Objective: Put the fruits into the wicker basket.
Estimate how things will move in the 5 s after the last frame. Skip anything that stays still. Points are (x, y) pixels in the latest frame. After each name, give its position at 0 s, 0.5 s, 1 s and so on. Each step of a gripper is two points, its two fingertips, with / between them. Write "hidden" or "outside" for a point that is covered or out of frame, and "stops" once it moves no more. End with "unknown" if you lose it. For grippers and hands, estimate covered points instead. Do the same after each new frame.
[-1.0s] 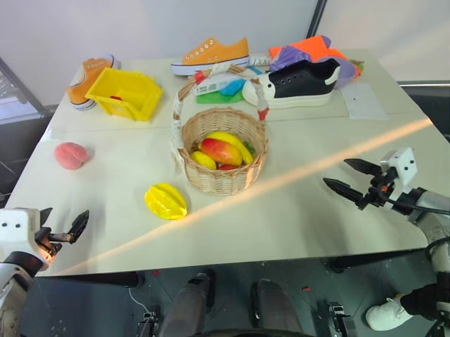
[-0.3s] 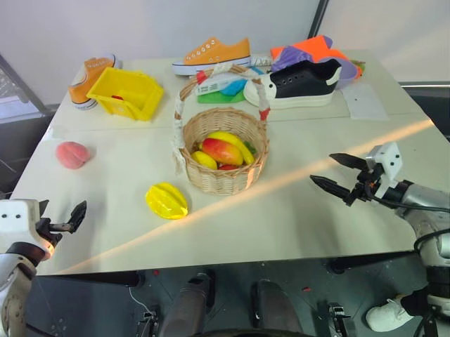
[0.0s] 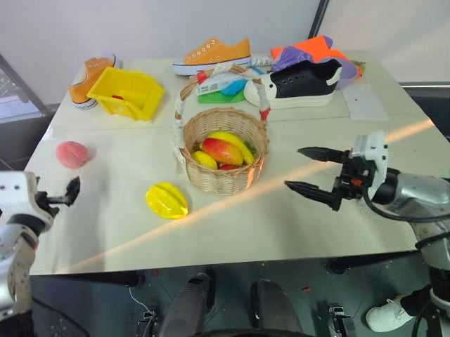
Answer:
pink peach: (72, 155) (72, 155) (75, 150) (84, 145) (198, 144) (219, 158) stops
yellow starfruit: (167, 201) (167, 201) (167, 201) (167, 201) (167, 201) (167, 201) (167, 201) (167, 201) (171, 197) (155, 175) (222, 125)
left gripper: (39, 176)/(78, 176) (53, 148)/(85, 149) (60, 144)/(90, 146) (66, 143)/(98, 144) (183, 131)/(209, 153) (208, 131)/(229, 156) (127, 178)/(150, 194) (146, 209)/(170, 212) (158, 203)/(169, 202) (141, 185)/(148, 182) (210, 133)/(217, 131)
right gripper: (297, 150)/(284, 182) (247, 162)/(240, 206) (247, 173)/(240, 216) (252, 172)/(245, 216) (260, 154)/(252, 194) (257, 150)/(246, 190) (255, 150)/(245, 191) (247, 155)/(240, 195) (248, 159)/(240, 199) (250, 159)/(243, 199) (254, 153)/(245, 192)

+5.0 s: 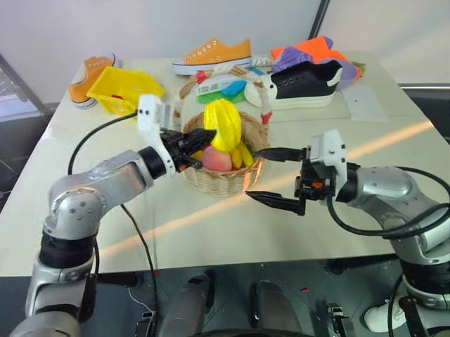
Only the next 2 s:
pink peach: (217, 159) (217, 159) (218, 156) (269, 129) (359, 112)
yellow starfruit: (222, 125) (238, 144) (245, 149) (295, 133) (382, 124)
wicker fruit basket: (224, 144) (224, 144) (225, 142) (284, 126) (375, 118)
left gripper: (210, 133)/(217, 131) (163, 140)/(178, 146) (158, 146)/(176, 159) (177, 150)/(194, 165) (200, 150)/(216, 166)
right gripper: (254, 153)/(245, 192) (271, 123)/(251, 148) (272, 112)/(258, 119) (332, 104)/(323, 107) (424, 103)/(416, 106)

